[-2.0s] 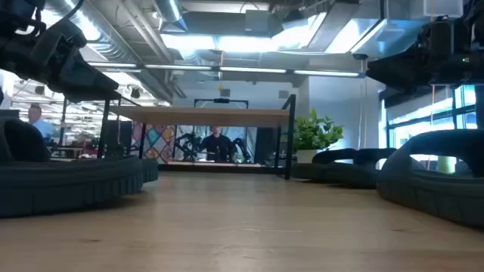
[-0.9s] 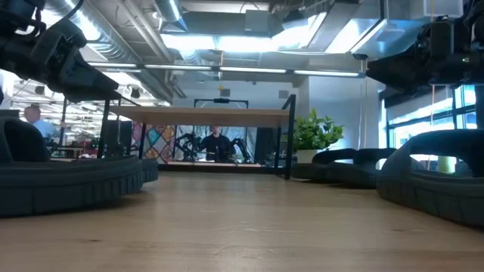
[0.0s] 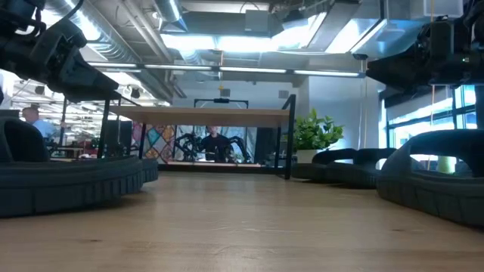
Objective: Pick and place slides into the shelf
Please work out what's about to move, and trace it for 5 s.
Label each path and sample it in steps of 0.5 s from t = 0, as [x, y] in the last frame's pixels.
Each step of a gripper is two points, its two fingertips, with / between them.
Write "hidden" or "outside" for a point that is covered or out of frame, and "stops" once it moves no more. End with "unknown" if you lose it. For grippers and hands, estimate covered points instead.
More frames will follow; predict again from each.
black slide sandal: [368, 171] [368, 171] [368, 171] [368, 171] [368, 171] [368, 171] [368, 171] [368, 171] [370, 170] [374, 150] [379, 103]
robot's right gripper: [367, 66]/[365, 73] [367, 62]/[366, 70] [366, 63]/[367, 70] [369, 46]/[370, 64] [358, 8]/[359, 24] [349, 82]/[360, 87] [366, 141]/[378, 136] [389, 169]/[399, 156] [393, 175]/[399, 162] [397, 168]/[397, 167] [394, 145]/[394, 145]

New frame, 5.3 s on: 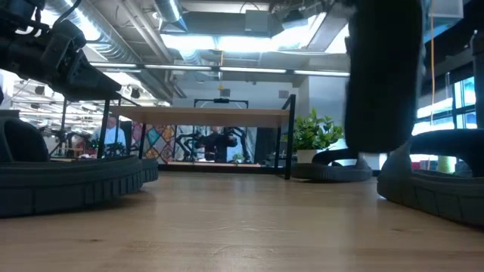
black slide sandal: [383, 74] [339, 65] [295, 57] [260, 54] [261, 74] [261, 88] [262, 95] stops
robot's right gripper: [380, 103]/[380, 103] outside [270, 2]/[270, 2] [262, 64]/[262, 64] [265, 82]/[265, 82] [263, 91]/[263, 91] [262, 102]/[263, 101] [263, 108]/[263, 107] [262, 110]/[264, 106] stops

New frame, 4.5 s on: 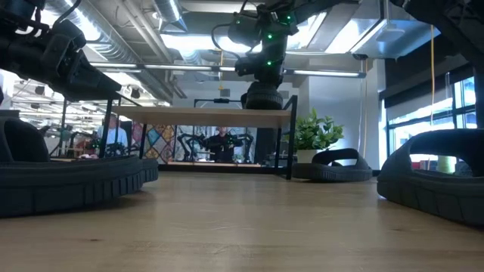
robot's right gripper: [262, 112]/[265, 105] [261, 108]/[265, 103] [254, 82]/[259, 81] [291, 37]/[295, 40] [329, 100]/[333, 95] [335, 143]/[340, 136] [346, 162]/[351, 154] [348, 162]/[352, 154] [346, 159]/[348, 150] stops

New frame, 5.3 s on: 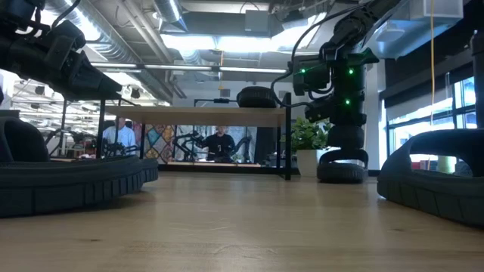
black slide sandal: [343, 168] [345, 161] [323, 87] [276, 16] [237, 22] [221, 68] [219, 90] [219, 95] stops
robot's right gripper: [344, 157]/[344, 154] [350, 151]/[350, 151] [341, 85]/[341, 85] outside [247, 1]/[247, 1] [226, 66]/[226, 66] [225, 89]/[225, 89] [225, 94]/[225, 93] [223, 96]/[225, 93] [220, 96]/[224, 90] [232, 50]/[234, 49]

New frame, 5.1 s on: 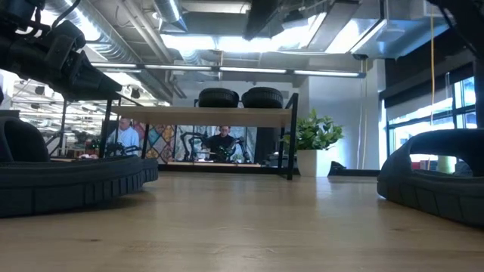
black slide sandal: hidden hidden hidden hidden hidden hidden [368, 73] [300, 107] [290, 123] [279, 138] [275, 148]
robot's right gripper: [246, 39]/[247, 40] [337, 9]/[331, 16] outside outside outside outside [329, 73]/[329, 73] [284, 129]/[285, 129] [269, 137]/[269, 137] [270, 140]/[270, 139] [271, 150]/[272, 150]

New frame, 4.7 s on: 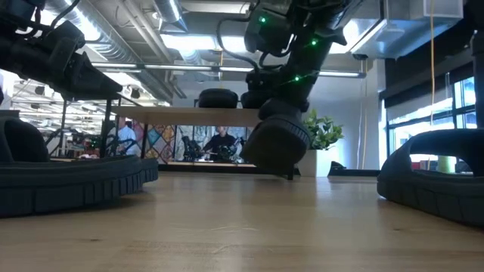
black slide sandal: [275, 144] [276, 151] [276, 157] [286, 163] [253, 165] stops
robot's left gripper: [119, 96]/[122, 90] [119, 96]/[122, 90] [119, 96]/[122, 90] [119, 96]/[122, 90] [119, 96]/[122, 90] [120, 98]/[121, 88] [131, 75]/[125, 57] [165, 61]/[158, 44] [221, 77]/[218, 61] [259, 115]/[260, 98] [240, 151]/[242, 141]
robot's right gripper: [271, 142]/[272, 141] [271, 151]/[272, 150] [269, 156]/[272, 151] [268, 161]/[271, 158] [256, 139]/[259, 137] [256, 129]/[258, 131] [285, 74]/[284, 78] [334, 71]/[331, 77] [367, 64]/[363, 70] [384, 70]/[379, 75] [381, 62]/[376, 67]

